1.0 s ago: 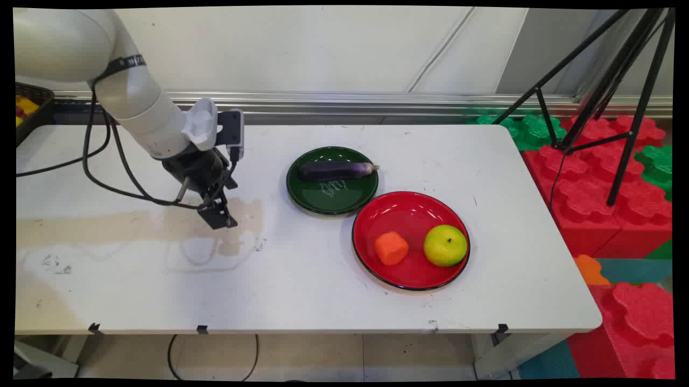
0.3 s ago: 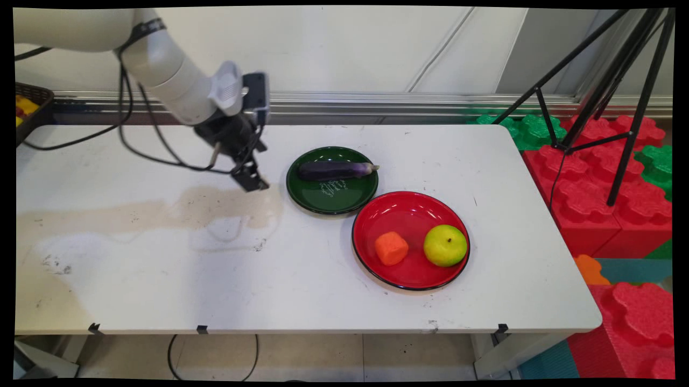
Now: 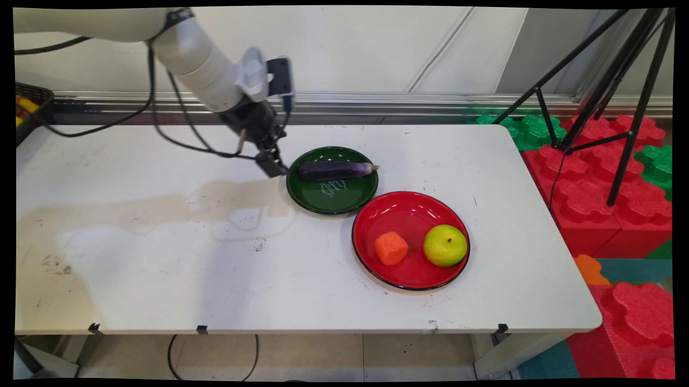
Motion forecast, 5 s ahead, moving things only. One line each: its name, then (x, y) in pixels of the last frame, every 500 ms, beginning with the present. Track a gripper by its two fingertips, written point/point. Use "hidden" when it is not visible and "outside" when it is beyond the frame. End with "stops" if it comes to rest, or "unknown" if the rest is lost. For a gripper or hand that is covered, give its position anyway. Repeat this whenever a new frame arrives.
purple eggplant: (337, 170) (337, 170) (337, 170) (337, 170) (337, 170) (335, 170) (330, 163) (318, 161) (299, 173) (283, 190) (270, 212)
black robot gripper: (284, 173)/(283, 138) (308, 169)/(306, 135) (326, 171)/(323, 140) (337, 177)/(333, 148) (335, 180)/(332, 156) (331, 178)/(330, 163) (327, 170)/(326, 155) (313, 169)/(315, 154) (289, 180)/(295, 165) (271, 196)/(279, 181) (257, 217)/(267, 202)

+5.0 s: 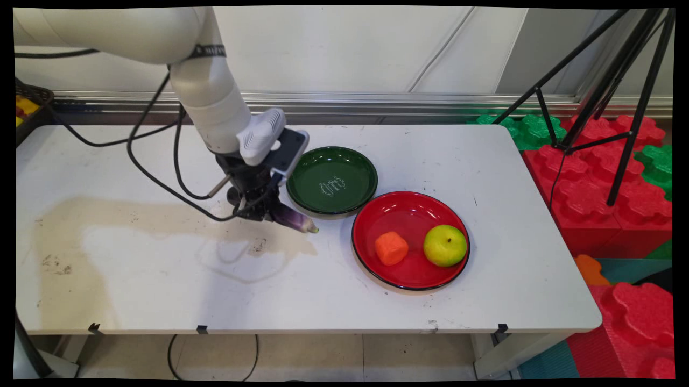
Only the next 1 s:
purple eggplant: (270, 212) (282, 222) (292, 230)
black robot gripper: (257, 217)/(267, 202) (270, 227)/(280, 212) (279, 236)/(291, 220)

